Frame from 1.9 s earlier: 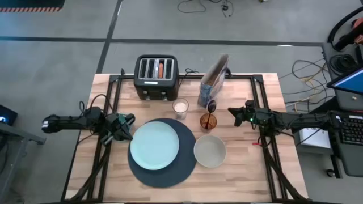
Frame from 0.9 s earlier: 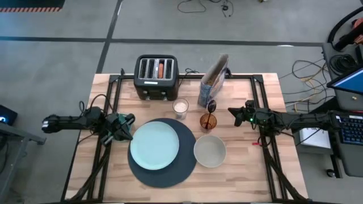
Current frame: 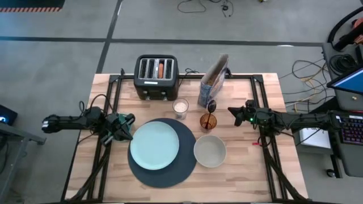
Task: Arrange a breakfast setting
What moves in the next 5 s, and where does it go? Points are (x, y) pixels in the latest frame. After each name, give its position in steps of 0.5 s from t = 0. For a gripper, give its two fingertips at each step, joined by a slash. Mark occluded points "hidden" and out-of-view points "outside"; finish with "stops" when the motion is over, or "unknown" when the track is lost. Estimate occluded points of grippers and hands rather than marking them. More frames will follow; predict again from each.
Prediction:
robot's left gripper: (133, 139)/(133, 139) (133, 139)/(133, 139) (126, 93)/(126, 93) (118, 82)/(118, 82) (131, 68)/(131, 68) (175, 72)/(175, 72) (193, 85)/(193, 85) (196, 95)/(197, 96) (198, 90)/(202, 98) (202, 88)/(208, 97) (205, 83)/(211, 91)
robot's right gripper: (227, 109)/(227, 109) (229, 95)/(229, 95) (235, 74)/(235, 74) (237, 57)/(237, 57) (239, 53)/(239, 53) (243, 56)/(243, 56) (246, 59)/(246, 59) stops

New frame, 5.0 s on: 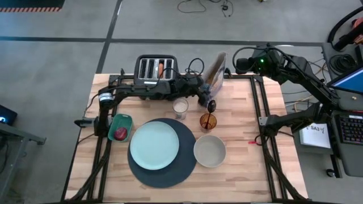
blue Frosted Flakes cereal bag: (213, 81) (214, 82) (214, 80) (207, 70) (196, 60) (186, 60) (180, 62) (181, 65) (183, 59) (187, 52) (192, 51)
robot's left gripper: (205, 83)/(211, 91) (206, 83)/(211, 88) (207, 81)/(207, 81) (202, 60)/(202, 60) (181, 43)/(181, 43) (173, 45)/(173, 45) (167, 45)/(167, 45) (165, 43)/(165, 43) (159, 50)/(160, 57) (161, 62)/(161, 72) (168, 59)/(168, 69)
robot's right gripper: (246, 60)/(246, 60) (246, 60)/(246, 60) (246, 60)/(246, 60) (244, 63)/(244, 63) (239, 59)/(240, 58) (217, 62)/(221, 54) (205, 62)/(205, 51) (197, 55)/(197, 54) (201, 47)/(201, 47) (204, 43)/(204, 43) (205, 41)/(205, 41)

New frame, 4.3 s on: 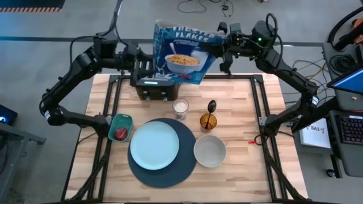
blue Frosted Flakes cereal bag: (185, 53) (190, 51) (195, 49) (200, 48) (206, 46) (208, 45) stops
robot's left gripper: (157, 61)/(157, 72) (164, 61)/(164, 71) (172, 57)/(171, 66) (174, 51)/(174, 62) (180, 49)/(179, 59) (181, 49)/(179, 61) (184, 50)/(182, 61) (183, 50)/(181, 63) (188, 45)/(189, 61) (184, 32)/(189, 46) (188, 43)/(187, 59)

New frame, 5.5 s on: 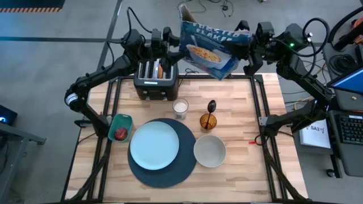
blue Frosted Flakes cereal bag: (212, 46) (212, 46) (205, 49) (199, 46) (188, 50) (188, 74) (190, 102) (195, 126) (187, 139) (181, 143) (183, 144)
robot's left gripper: (192, 46)/(191, 56) (190, 47)/(190, 53) (179, 50)/(179, 55) (172, 48)/(173, 52) (162, 46)/(163, 51) (148, 69)/(149, 74) (152, 97)/(153, 102) (174, 122)/(175, 126) (168, 129)/(169, 133) (166, 131)/(168, 136) (174, 132)/(175, 136)
robot's right gripper: (201, 46)/(201, 46) (202, 44)/(202, 43) (212, 47)/(212, 39) (213, 49)/(213, 40) (218, 53)/(217, 42) (233, 56)/(233, 46) (238, 68)/(236, 57) (252, 77)/(247, 64) (259, 79)/(253, 66) (259, 80)/(253, 66) (256, 81)/(251, 67)

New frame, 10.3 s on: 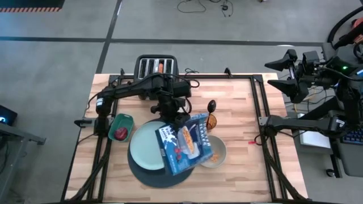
blue Frosted Flakes cereal bag: (184, 144) (184, 144) (183, 144) (184, 143) (184, 143) (185, 141) (185, 141) (184, 140) (185, 133) (190, 123) (191, 121)
robot's left gripper: (173, 129)/(176, 131) (172, 129)/(175, 130) (172, 130)/(175, 131) (173, 129)/(176, 131) (173, 129)/(176, 130) (173, 128)/(176, 130) (173, 128)/(176, 129) (172, 127)/(175, 128) (172, 121)/(174, 124) (176, 112)/(178, 116) (178, 112)/(179, 116)
robot's right gripper: (252, 77)/(250, 63) (252, 77)/(250, 64) (252, 77)/(250, 63) (252, 77)/(250, 63) (252, 77)/(250, 63) (251, 77)/(250, 63) (251, 77)/(250, 63) (252, 77)/(250, 63) (248, 81)/(246, 69) (229, 102)/(226, 93) (215, 114)/(214, 105)

